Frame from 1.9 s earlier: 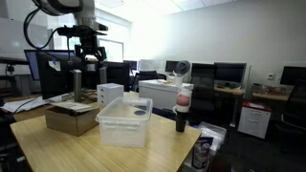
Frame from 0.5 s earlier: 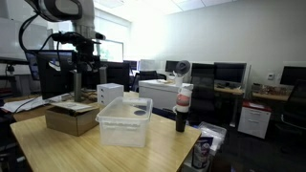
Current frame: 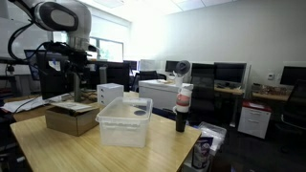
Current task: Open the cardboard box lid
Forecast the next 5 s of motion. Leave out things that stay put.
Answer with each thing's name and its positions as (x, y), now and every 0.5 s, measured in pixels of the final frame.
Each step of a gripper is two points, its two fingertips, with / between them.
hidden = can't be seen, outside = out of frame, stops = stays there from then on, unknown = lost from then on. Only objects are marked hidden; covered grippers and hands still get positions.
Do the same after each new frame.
gripper: (81, 88)/(69, 84) (66, 102)/(54, 95) (62, 107)/(50, 100) (64, 111)/(51, 104) (63, 113)/(53, 108) (61, 112)/(57, 110) (58, 113)/(58, 113) (60, 110)/(60, 110) (61, 109)/(60, 109) (61, 110)/(61, 109) (59, 112)/(59, 112)

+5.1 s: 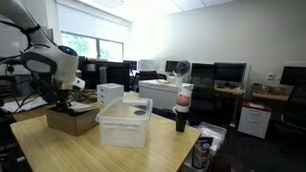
cardboard box lid: (76, 106) (79, 102) (82, 98) (85, 96) (88, 94) (93, 94) (96, 95) (98, 96) (99, 97) (100, 100) (101, 103)
gripper: (59, 112)/(59, 112) (62, 108)/(62, 108) (70, 98)/(70, 98) (76, 90)/(76, 89) (84, 90)/(83, 90) (93, 91)/(92, 91) (96, 92)/(96, 92) (93, 92)/(92, 92) (90, 94)/(90, 94) (90, 98)/(89, 98) (92, 99)/(91, 99)

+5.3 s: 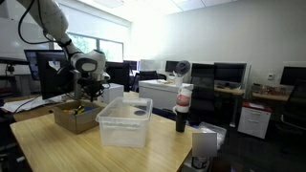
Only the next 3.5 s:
gripper: (92, 101)/(92, 101) (94, 103)/(93, 103) (93, 94)/(90, 93) (96, 78)/(87, 77) (101, 67)/(89, 65) (104, 59)/(92, 57) (104, 60)/(92, 58) (103, 62)/(91, 60)

